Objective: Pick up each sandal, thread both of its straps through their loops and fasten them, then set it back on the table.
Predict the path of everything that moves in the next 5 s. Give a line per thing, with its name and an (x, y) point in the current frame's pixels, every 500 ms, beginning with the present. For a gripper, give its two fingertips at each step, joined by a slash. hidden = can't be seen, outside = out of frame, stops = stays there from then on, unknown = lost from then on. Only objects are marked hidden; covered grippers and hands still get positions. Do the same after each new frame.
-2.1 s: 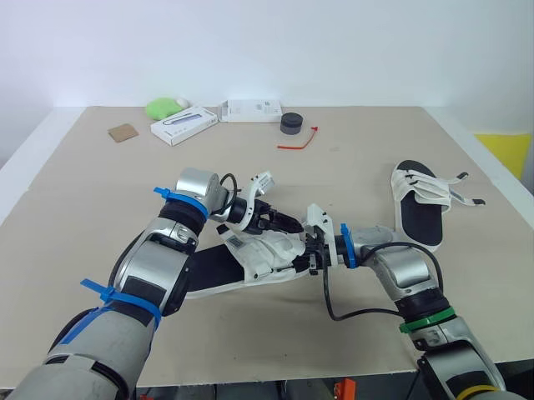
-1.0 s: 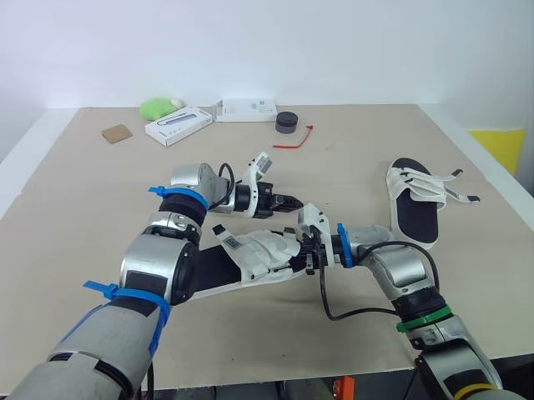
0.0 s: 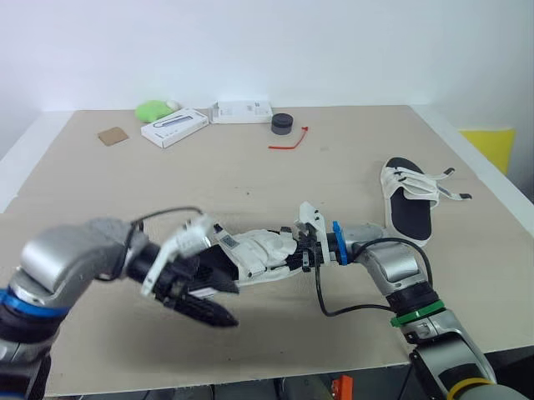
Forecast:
white sandal with black insole: (239, 262) (242, 252) (241, 252) (239, 252) stops
left gripper: (239, 323)/(239, 291) (250, 306)/(243, 279) (271, 268)/(266, 254) (291, 230)/(289, 229) (295, 240)/(293, 239) (301, 250)/(298, 248) (301, 244)/(298, 242) (294, 232)/(291, 230) (285, 224)/(280, 221) (280, 223)/(275, 218) (257, 269)/(260, 256)

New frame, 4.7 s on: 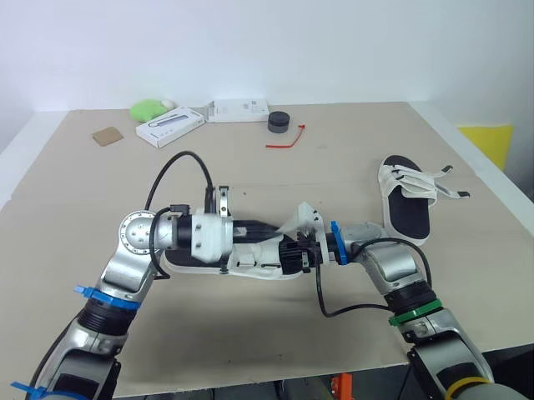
left gripper: (283, 233)/(280, 228) (239, 293)/(246, 274) (236, 331)/(238, 310) (259, 338)/(258, 325) (263, 327)/(262, 322) (264, 283)/(263, 280) (265, 256)/(263, 254) (262, 255)/(260, 252) (269, 257)/(267, 254) (262, 262)/(260, 259) (263, 264)/(262, 260)

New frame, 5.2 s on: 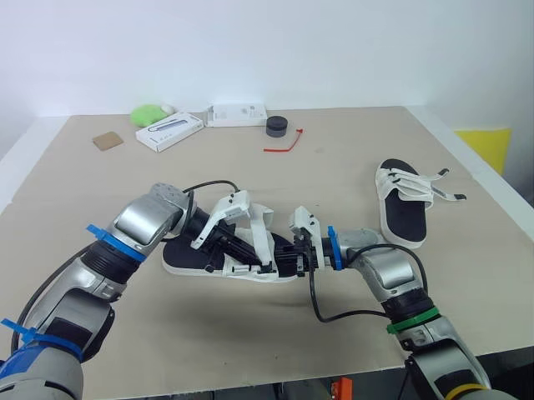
left gripper: (263, 264)/(262, 261) (261, 270)/(262, 267) (259, 276)/(261, 273) (257, 279)/(260, 271) (255, 288)/(260, 254) (273, 279)/(272, 258) (286, 268)/(281, 260) (279, 264)/(278, 259) (279, 283)/(278, 277) (283, 272)/(281, 268) (284, 269)/(281, 264)

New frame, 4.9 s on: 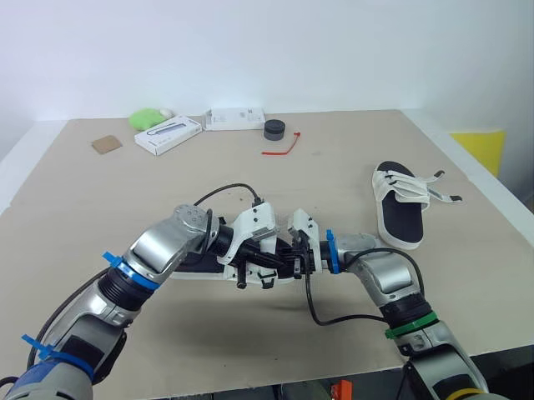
white sandal with black insole: (232, 258) (229, 258) (229, 258) (225, 261) (228, 258) (233, 255) (237, 251) (240, 248) (241, 247) (238, 249) (234, 252)
left gripper: (285, 264)/(283, 261) (279, 290)/(275, 276) (239, 271)/(238, 236) (226, 350)/(230, 306) (251, 332)/(245, 293) (267, 319)/(258, 284) (271, 312)/(259, 280) (268, 306)/(255, 275) (270, 300)/(256, 270) (273, 278)/(268, 274) (249, 308)/(246, 303)

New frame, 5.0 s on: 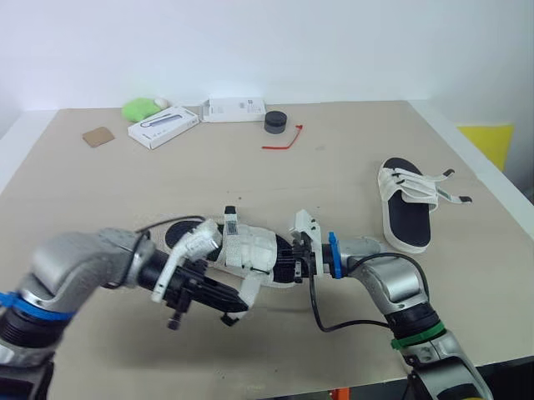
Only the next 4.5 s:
white sandal with black insole: (234, 252) (236, 252) (237, 252) (234, 252) (235, 250) (249, 231) (253, 228) (244, 217) (217, 192) (178, 178)
left gripper: (249, 308)/(246, 303) (265, 265)/(262, 262) (282, 222)/(279, 221) (275, 199)/(268, 198) (249, 204)/(243, 198) (249, 242)/(246, 227) (255, 251)/(249, 235) (255, 238)/(245, 223) (232, 199)/(222, 190) (194, 182)/(184, 177)
right gripper: (252, 268)/(252, 263) (252, 267)/(252, 262) (251, 266)/(251, 261) (249, 266)/(249, 261) (251, 264)/(251, 259) (288, 235)/(289, 231) (326, 233)/(326, 230) (330, 238)/(331, 235) (325, 224)/(326, 221) (319, 208)/(321, 205)

